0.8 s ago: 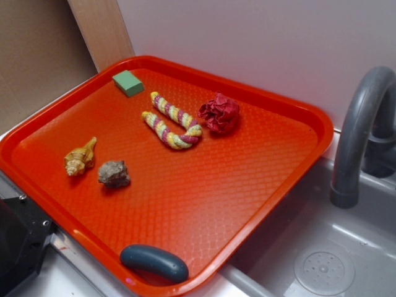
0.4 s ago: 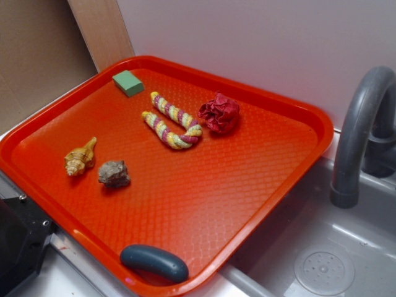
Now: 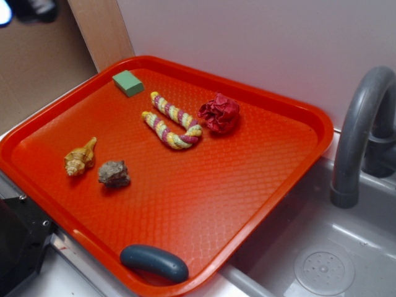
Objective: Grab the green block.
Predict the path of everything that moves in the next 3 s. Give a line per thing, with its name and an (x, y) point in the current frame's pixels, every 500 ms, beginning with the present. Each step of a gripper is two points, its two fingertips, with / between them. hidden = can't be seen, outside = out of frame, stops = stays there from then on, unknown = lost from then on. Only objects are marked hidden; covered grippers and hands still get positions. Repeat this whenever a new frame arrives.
green block: (128, 83) (128, 83) (128, 83) (128, 83) (132, 81) (125, 88) (106, 87)
multicolored twisted rope: (173, 124) (173, 124) (173, 124) (173, 124) (173, 124) (176, 127) (179, 130)
robot's right gripper: (6, 23)/(43, 19) (71, 14)/(113, 4) (105, 45)/(145, 34) (111, 68)/(147, 60) (116, 89)/(150, 82) (115, 91)/(142, 89) (105, 86)/(130, 97)

